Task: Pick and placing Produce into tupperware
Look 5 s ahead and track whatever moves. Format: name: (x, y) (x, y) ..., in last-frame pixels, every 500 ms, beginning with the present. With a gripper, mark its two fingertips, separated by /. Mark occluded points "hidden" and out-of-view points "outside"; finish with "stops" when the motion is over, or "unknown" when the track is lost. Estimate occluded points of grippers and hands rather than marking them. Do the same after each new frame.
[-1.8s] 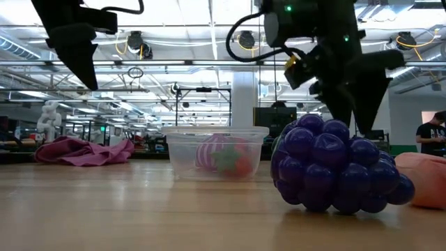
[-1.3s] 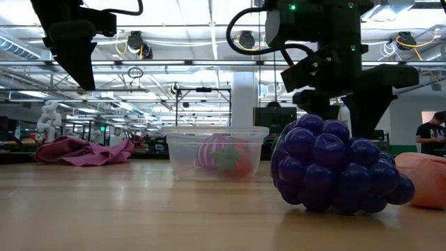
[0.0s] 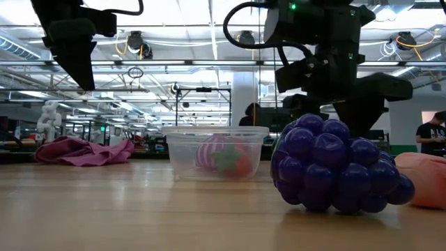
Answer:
robot's right gripper: (343, 162)/(315, 157) (337, 161)/(311, 157) (342, 170)/(315, 164) (342, 170)/(315, 164) (345, 170)/(319, 164) (345, 170)/(319, 164) (343, 170)/(319, 164) (339, 169)/(323, 165) (339, 167)/(325, 164) (323, 151)/(310, 149) (251, 90)/(243, 92)

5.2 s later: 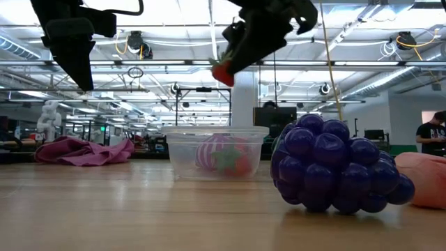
red toy strawberry: (223, 72) (203, 83) (209, 108) (207, 118) (205, 118) (207, 126) (206, 137) (203, 147) (201, 157) stops
robot's left gripper: (88, 92)/(91, 91) (88, 91)/(91, 91) (89, 91)/(91, 91) (90, 91)/(92, 91) (90, 91)/(92, 91) (90, 91)/(92, 91) (90, 91)/(92, 91) (90, 91)/(92, 91) (93, 90)/(96, 89) (96, 90)/(97, 87) (99, 89)/(98, 86)
robot's right gripper: (228, 76)/(221, 78) (204, 85)/(200, 85) (206, 106)/(202, 105) (209, 123)/(205, 122) (207, 122)/(203, 120) (209, 138)/(204, 135) (209, 138)/(203, 134) (207, 132)/(200, 124) (201, 68)/(196, 67) (264, 53)/(258, 60) (306, 12)/(295, 44)

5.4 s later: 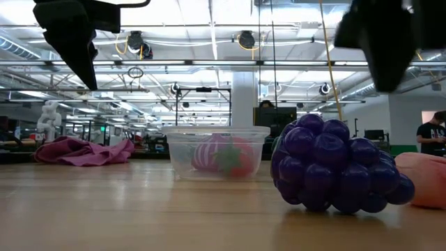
orange plush carrot: (425, 180) (423, 179) (421, 179) (419, 178) (418, 178) (414, 177) (409, 175) (395, 166) (371, 138) (289, 83) (232, 63)
robot's right gripper: (423, 49)/(384, 88) outside/(416, 157) (427, 162)/(392, 171) (424, 160)/(390, 170) (419, 160)/(389, 171) (412, 189)/(387, 189) (413, 191)/(395, 190) (400, 184)/(389, 185) (384, 147)/(375, 154) (265, 23)/(265, 43) (215, 48)/(217, 63)

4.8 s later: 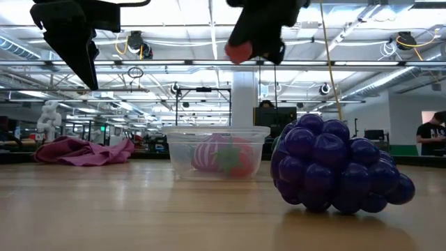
orange plush carrot: (240, 51) (220, 82) (238, 107) (241, 131) (241, 141) (239, 141) (234, 140) (235, 145) (237, 149) stops
purple striped toy onion: (213, 153) (213, 153) (213, 153) (207, 153) stops
robot's left gripper: (96, 91)/(91, 86) (96, 90)/(91, 86) (98, 90)/(93, 86) (100, 89)/(95, 85) (101, 89)/(96, 85) (103, 88)/(98, 84) (103, 88)/(98, 84) (100, 83)/(91, 76) (79, 29)/outside (74, 26)/outside (78, 28)/outside
robot's right gripper: (232, 44)/(234, 58) (212, 77)/(214, 91) (229, 102)/(232, 113) (234, 137)/(237, 146) (232, 138)/(236, 147) (231, 132)/(236, 146) (219, 107)/(224, 124) (225, 30)/(227, 57) outside outside outside

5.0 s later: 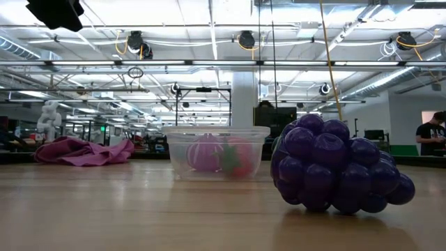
robot's left gripper: (78, 28)/outside (81, 29)/outside (87, 31)/outside (85, 38)/(56, 8) (85, 38)/(56, 8) (85, 38)/(57, 9) (87, 38)/(62, 10) stops
robot's right gripper: outside outside outside (382, 7)/(370, 48) outside/(313, 10) outside/(320, 8) (349, 11)/(347, 64) outside/(341, 79) (320, 10)/(319, 90) (345, 60)/(335, 129) (328, 92)/(324, 156)

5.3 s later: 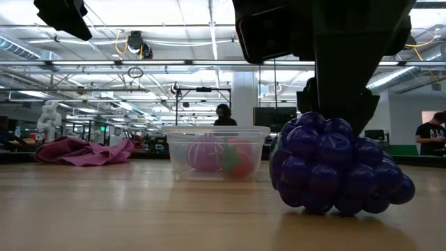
purple toy grapes: (336, 167) (336, 167) (341, 168) (341, 168) (343, 167) (343, 134) (335, 61) (275, 15) (245, 5) (246, 13) (246, 21)
robot's left gripper: (89, 38)/(63, 10) (89, 38)/(63, 10) (89, 38)/(63, 10) (89, 38)/(63, 10) (89, 38)/(63, 10) (89, 38)/(63, 10) (89, 38)/(63, 10) (89, 38)/(63, 10) (88, 40)/(62, 13) (97, 47)/(77, 25) (104, 53)/(88, 35)
robot's right gripper: (328, 114)/(325, 171) (311, 116)/(315, 170) (324, 163)/(325, 203) (316, 172)/(321, 199) (316, 164)/(323, 196) (316, 133)/(321, 174) (329, 48)/(328, 102) outside/(258, 24) outside/(222, 9) (233, 29)/(237, 59) (236, 14)/(239, 42)

